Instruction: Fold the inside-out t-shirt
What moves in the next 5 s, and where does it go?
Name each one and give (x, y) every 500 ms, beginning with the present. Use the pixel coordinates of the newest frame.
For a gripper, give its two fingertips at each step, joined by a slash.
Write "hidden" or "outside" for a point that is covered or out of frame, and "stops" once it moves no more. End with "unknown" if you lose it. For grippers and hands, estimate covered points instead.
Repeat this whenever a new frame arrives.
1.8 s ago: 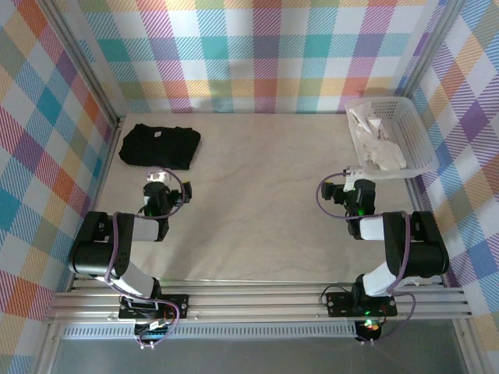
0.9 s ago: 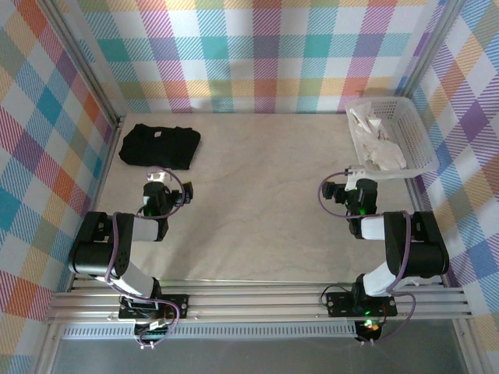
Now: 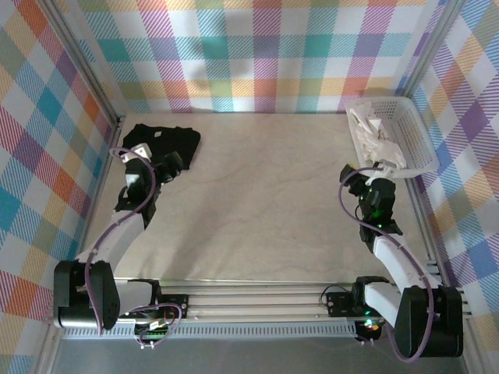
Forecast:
white t-shirt: (377, 140) (377, 140) (377, 140) (377, 140) (377, 140) (377, 140) (377, 139) (345, 125) (275, 147) (244, 200) (246, 193)
folded black t-shirt: (160, 146) (160, 146) (154, 145) (146, 145) (137, 144) stops
robot's left gripper: (149, 167)/(174, 156) (211, 149)/(231, 144) (191, 147)/(209, 139) (172, 143)/(189, 133) (174, 140)/(190, 130) (199, 130)/(217, 120) (231, 163)/(252, 157) (224, 165)/(247, 160) (173, 168)/(201, 159) (191, 200)/(214, 196) (220, 222)/(222, 222)
robot's right gripper: (350, 165)/(374, 174) (318, 158)/(342, 163) (317, 161)/(342, 166) (318, 163)/(343, 168) (341, 137)/(367, 144) (375, 132)/(396, 143) (372, 138)/(372, 138) (365, 77)/(365, 77) (263, 126)/(267, 126) (269, 190)/(289, 188) (278, 207)/(279, 207)

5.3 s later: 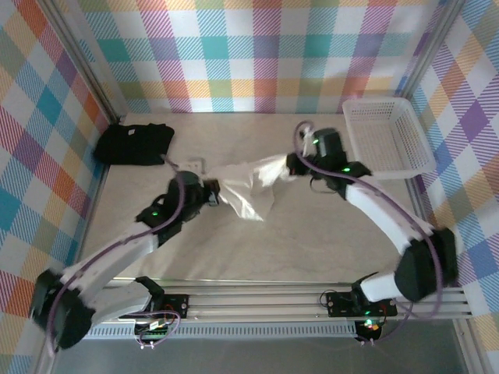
white t-shirt: (248, 185) (240, 159) (248, 154) (259, 142) (253, 158) (247, 173) (244, 179) (244, 179) (245, 166) (247, 165) (247, 178)
robot's left gripper: (215, 182)/(215, 182) (151, 112)/(152, 112) (161, 110)/(161, 110) (195, 51)/(196, 51) (148, 138)/(167, 128) (192, 206)/(213, 201) (215, 245)/(227, 245) (222, 242)/(222, 242) (189, 176)/(189, 176) (188, 220)/(188, 220) (188, 246)/(201, 242)
robot's right gripper: (288, 160)/(288, 160) (325, 88)/(325, 88) (337, 86)/(337, 86) (331, 41)/(331, 41) (222, 188)/(224, 186) (265, 213)/(278, 210) (272, 226)/(285, 225) (279, 227)/(280, 227) (305, 148)/(305, 148) (314, 188)/(314, 188) (310, 217)/(310, 217)

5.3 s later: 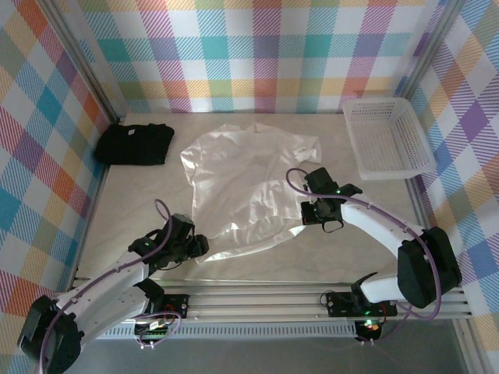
white t-shirt: (247, 185) (248, 168) (257, 161) (258, 167) (242, 103) (237, 117) (242, 186) stops
robot's left gripper: (192, 248)/(204, 244) (192, 212)/(193, 212) (152, 138)/(152, 138) (172, 124)/(172, 124) (120, 17)/(120, 17) (180, 164)/(180, 164) (207, 240)/(207, 240) (209, 222)/(225, 225) (264, 217)/(277, 227) (275, 218)/(275, 218) (265, 196)/(266, 196)
robot's right gripper: (309, 217)/(309, 217) (319, 185)/(319, 185) (364, 109)/(364, 109) (332, 103)/(332, 103) outside (340, 134)/(340, 134) (329, 202)/(329, 202) (332, 201)/(332, 201) (332, 209)/(332, 209) (332, 210)/(332, 210) (324, 203)/(342, 205)

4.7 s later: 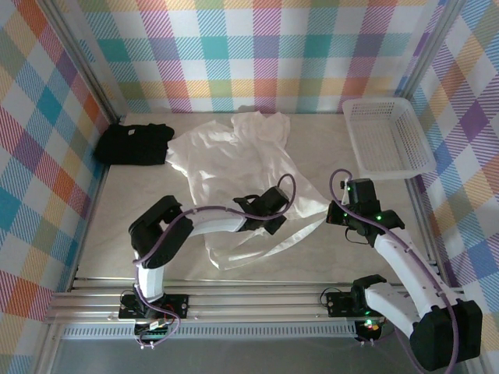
white t-shirt: (244, 189) (243, 189) (243, 189) (242, 188) (242, 185) (246, 189) (249, 192) (249, 189) (242, 187) (233, 190) (236, 186)
robot's left gripper: (274, 215)/(274, 215) (261, 192)/(261, 192) (256, 186)/(256, 186) (255, 184)/(256, 184) (254, 180)/(254, 180) (269, 174)/(269, 174) (289, 173)/(289, 173) (272, 155)/(272, 155) (203, 122)/(203, 122) (178, 142)/(178, 142) (168, 167)/(168, 167)
robot's right gripper: (332, 210)/(332, 210) (283, 221)/(297, 214) (254, 231)/(261, 223) (244, 203)/(251, 197) (253, 191)/(261, 186) (244, 178)/(254, 173) (245, 181)/(258, 175) (250, 187)/(264, 182) (258, 194)/(258, 194) (248, 187)/(248, 187) (258, 152)/(258, 152)

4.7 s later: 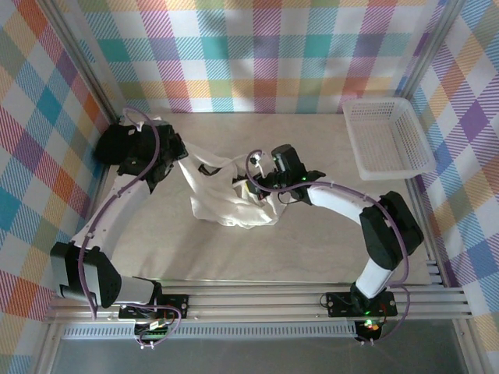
white t-shirt: (229, 192) (240, 182) (239, 204) (237, 182) (236, 171) (241, 200) stops
robot's left gripper: (175, 144)/(175, 144) (166, 184)/(167, 183) (206, 186)/(223, 180) (234, 181)/(237, 181) (191, 154)/(191, 154) (190, 188)/(202, 182) (203, 192)/(220, 193) (210, 193)/(225, 195) (223, 182)/(226, 183) (189, 131)/(189, 131) (209, 144)/(209, 144)
robot's right gripper: (247, 183)/(247, 183) (265, 146)/(265, 146) (263, 184)/(263, 184) (266, 178)/(266, 178) (284, 157)/(284, 157) (284, 198)/(284, 198) (284, 199)/(284, 199) (285, 198)/(285, 198) (285, 198)/(285, 198) (301, 186)/(301, 186) (286, 213)/(290, 211)

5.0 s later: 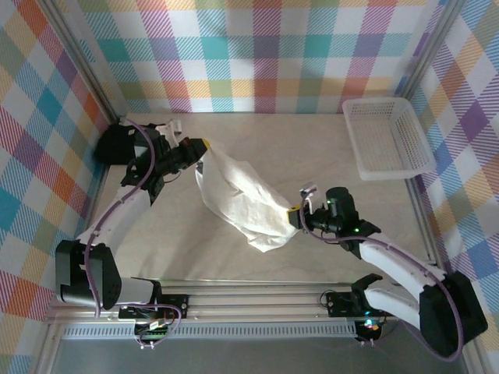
white t-shirt: (245, 199) (247, 202) (253, 200) (265, 190) (262, 204) (262, 206) (262, 201) (263, 191) (263, 181) (263, 186) (261, 201)
robot's left gripper: (208, 144)/(208, 144) (217, 156)/(217, 156) (220, 154)/(220, 154) (229, 148)/(229, 148) (211, 185)/(224, 189) (241, 171)/(253, 179) (248, 172)/(248, 172) (243, 169)/(243, 169) (236, 160)/(237, 160) (212, 171)/(213, 171) (197, 202)/(211, 202)
robot's right gripper: (287, 213)/(290, 210) (249, 193)/(259, 179) (257, 157)/(257, 157) (269, 137)/(269, 137) (252, 167)/(252, 167) (252, 172)/(252, 172) (267, 189)/(276, 180) (255, 210)/(265, 202) (276, 172)/(276, 172) (263, 168)/(263, 168) (249, 192)/(249, 192)

